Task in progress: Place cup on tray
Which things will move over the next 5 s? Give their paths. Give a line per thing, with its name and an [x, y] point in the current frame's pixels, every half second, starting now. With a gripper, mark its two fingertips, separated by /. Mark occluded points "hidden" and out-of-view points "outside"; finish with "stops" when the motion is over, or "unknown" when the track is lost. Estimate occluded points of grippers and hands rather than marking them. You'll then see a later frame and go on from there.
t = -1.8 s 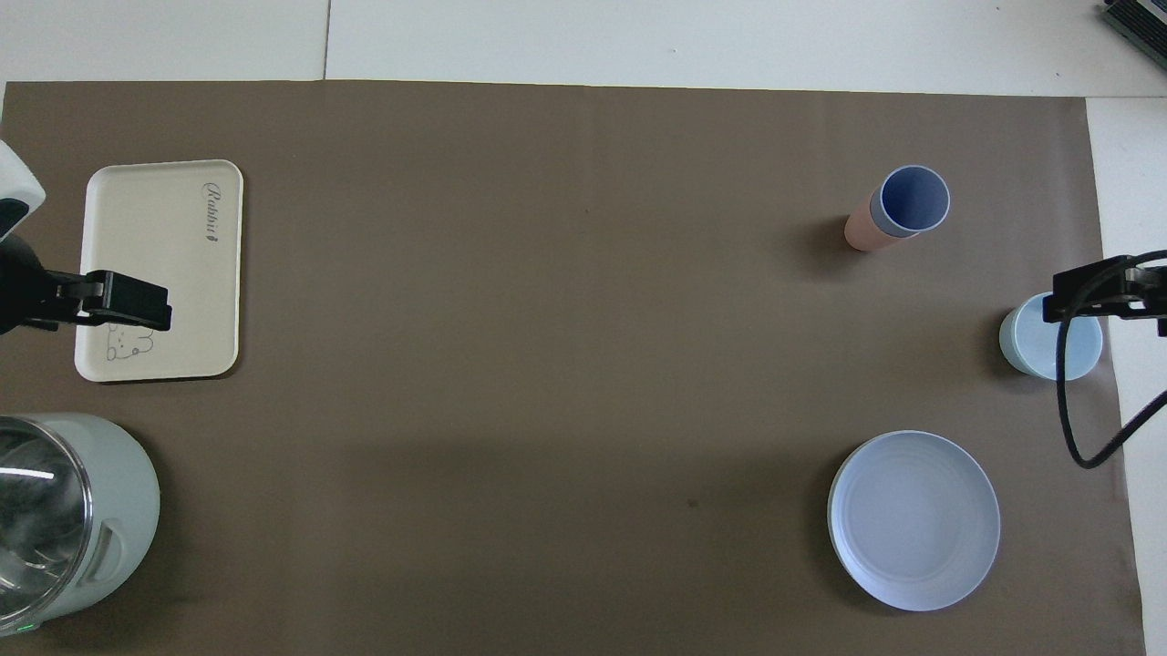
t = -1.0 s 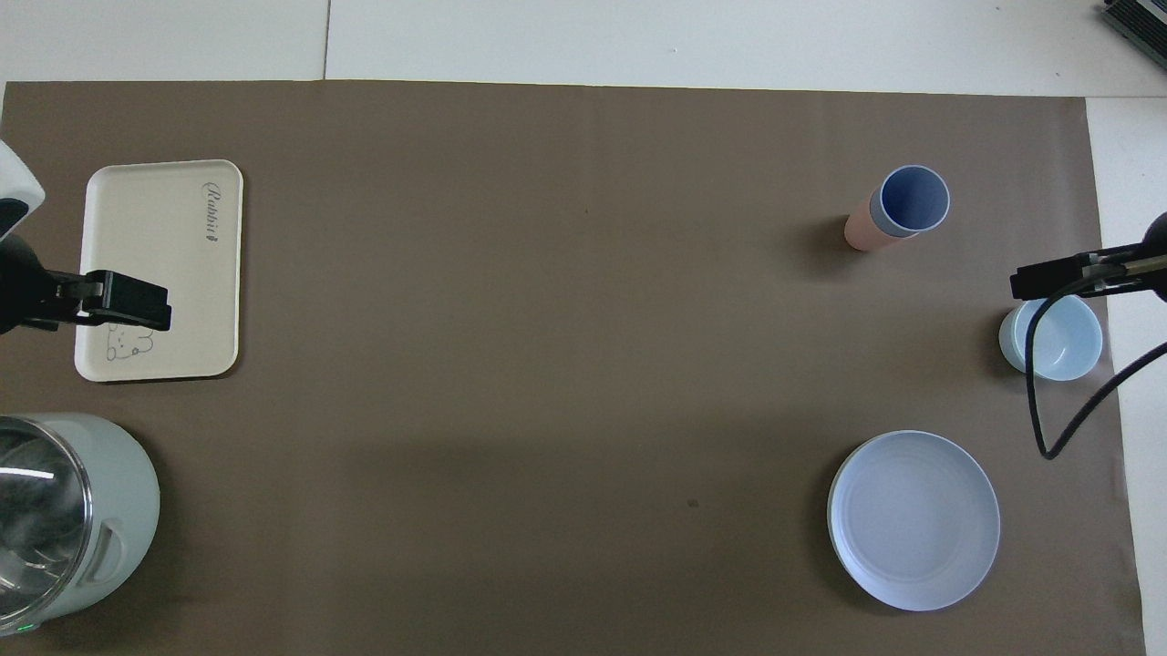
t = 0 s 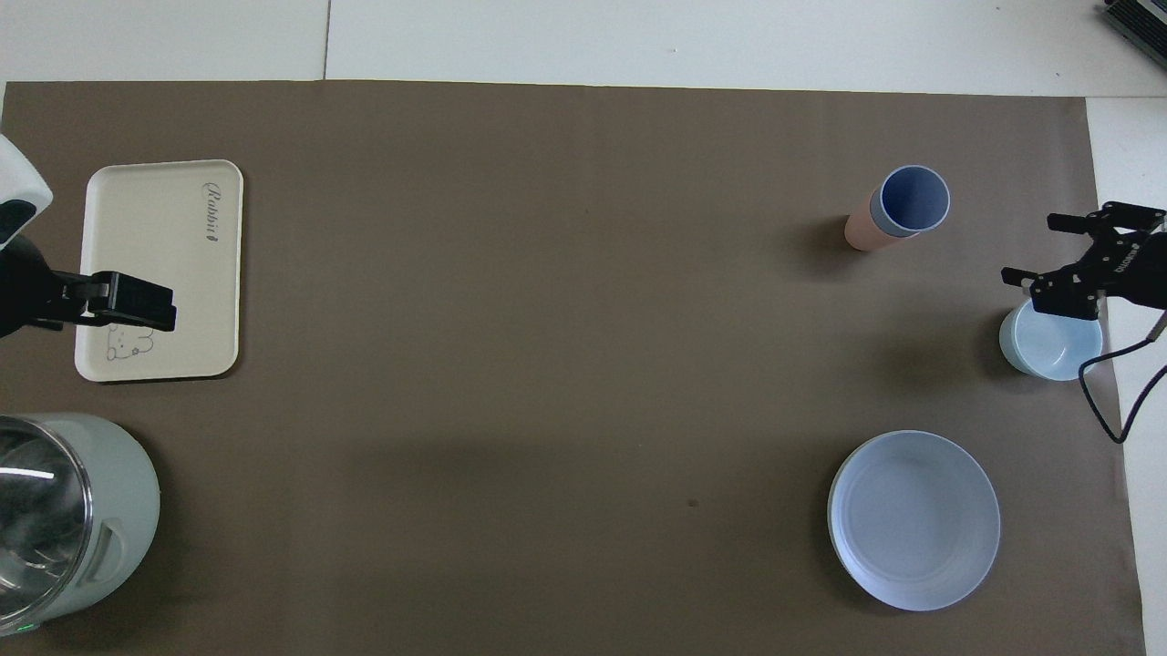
blue ribbed cup: [901, 206] [901, 206] [897, 204] [893, 203] [893, 200] [905, 195] [889, 204] [796, 236] [723, 257] [695, 259] [689, 259]
pink cup: [884, 217] [884, 217] [881, 214] [878, 213] [878, 210] [898, 209] [896, 224] [821, 264] [755, 287] [728, 289] [722, 288]
robot's left gripper: [163, 318]/[57, 318] [161, 318]/[55, 318] [158, 317]/[52, 318] [158, 317]/[52, 318] [158, 317]/[52, 318] [161, 318]/[55, 318] [222, 316]/[127, 317] [345, 265]/[278, 294] [532, 243]/[473, 281] [586, 239]/[529, 279] [624, 251]/[565, 287]
robot's right gripper: [1045, 220]/[1002, 270] [984, 202]/[945, 248] [928, 192]/[892, 237] [905, 192]/[869, 236] [883, 187]/[851, 227] [916, 170]/[880, 216] [910, 195]/[874, 252] [813, 224]/[768, 283] [767, 246]/[721, 309] [738, 245]/[694, 308] [738, 243]/[694, 306]

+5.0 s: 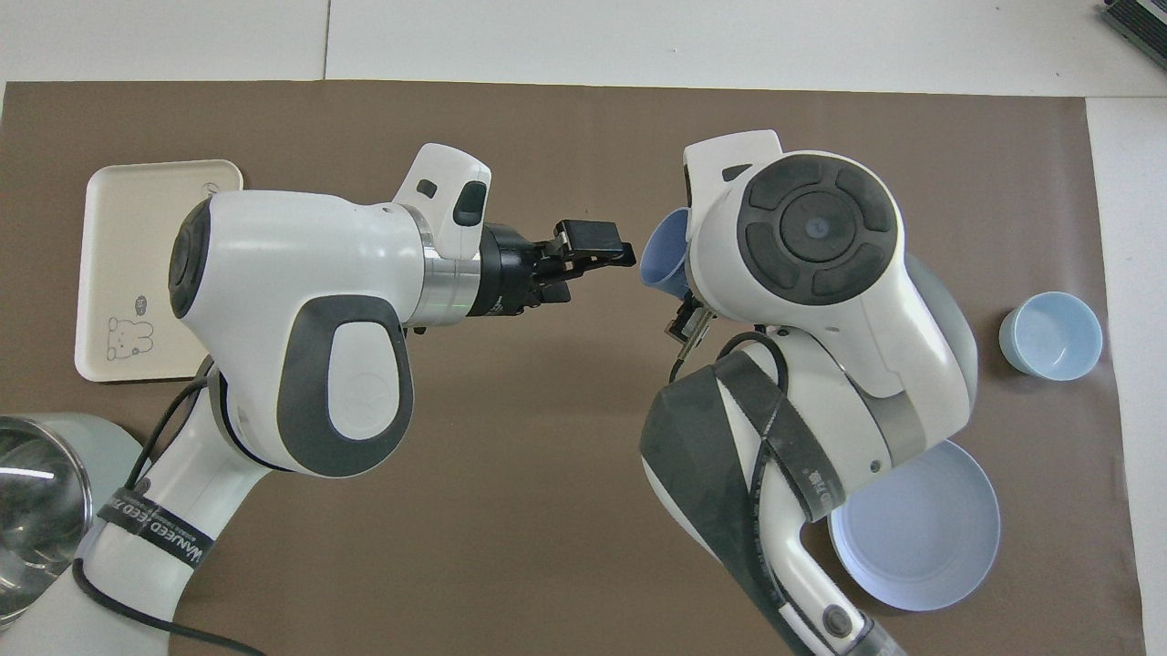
blue ribbed cup: [689, 259] [693, 259] [693, 258] [689, 256] [680, 242] [635, 199] [462, 140] [290, 165] [194, 195] [171, 216] [175, 218]
pink cup: [722, 288] [723, 287] [723, 285] [721, 284] [719, 280] [718, 273] [753, 225] [838, 166] [879, 159] [888, 182] [885, 190]
robot's left gripper: [626, 251]/[567, 287] [674, 267]/[628, 290] [669, 267]/[642, 281] [654, 264]/[647, 268] [646, 245]/[642, 248] [597, 194]/[593, 197] [405, 130]/[401, 133] [227, 146]/[224, 147] [132, 183]/[128, 182] [121, 206]/[117, 205] [134, 208]/[129, 207]
robot's right gripper: [738, 243]/[694, 306] [742, 241]/[699, 304] [741, 240]/[697, 303] [741, 240]/[698, 304] [739, 234]/[696, 298] [738, 236]/[695, 298] [776, 189]/[727, 247] [856, 132]/[808, 182] [886, 137]/[844, 177] [901, 161]/[861, 202] [897, 169]/[858, 209]

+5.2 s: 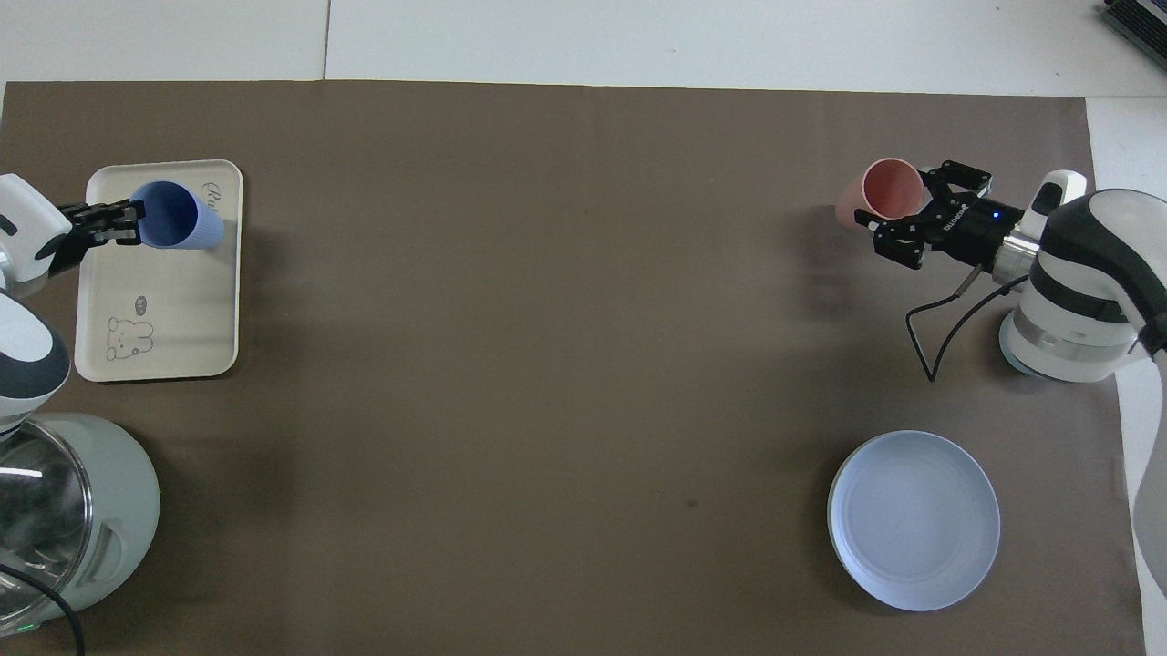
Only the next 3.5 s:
blue ribbed cup: [177, 217] [175, 206] [161, 212] [148, 218] [143, 212] stops
robot's left gripper: [135, 206]/[130, 205] [133, 195]/[128, 194] [119, 200]/[114, 200] [103, 210]/[98, 210] [110, 197]/[82, 196] [132, 198]/[82, 197] [106, 223]/[49, 220] [155, 235]/[74, 226]
robot's right gripper: [894, 172]/[856, 212] [891, 179]/[853, 220] [900, 182]/[858, 231] [930, 153]/[881, 203] [975, 154]/[921, 206] [950, 197]/[877, 240] [1071, 268]/[966, 277] [1121, 301]/[1016, 298]

